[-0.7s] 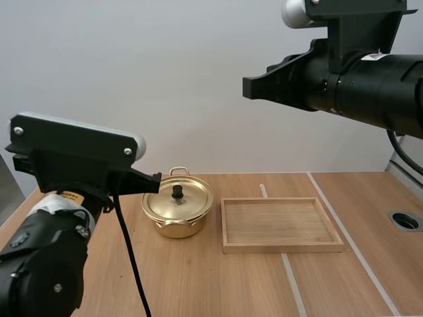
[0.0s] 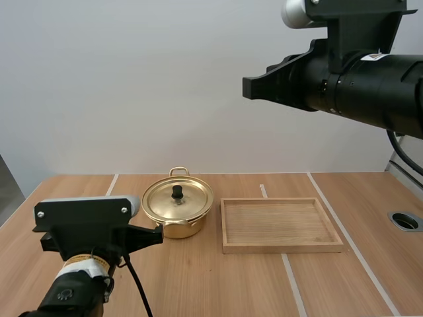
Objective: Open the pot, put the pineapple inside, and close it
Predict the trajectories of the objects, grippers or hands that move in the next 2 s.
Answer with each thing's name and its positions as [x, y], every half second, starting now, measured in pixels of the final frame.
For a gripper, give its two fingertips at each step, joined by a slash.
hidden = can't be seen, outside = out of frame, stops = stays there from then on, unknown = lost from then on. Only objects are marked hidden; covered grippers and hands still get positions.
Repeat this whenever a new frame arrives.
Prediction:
robot's left gripper: [120, 209]/[120, 209] [116, 226]/[116, 226] stops
robot's right gripper: [270, 76]/[270, 76] [270, 76]/[270, 76] [270, 76]/[270, 76] [311, 174]/[311, 174] [302, 234]/[302, 234]

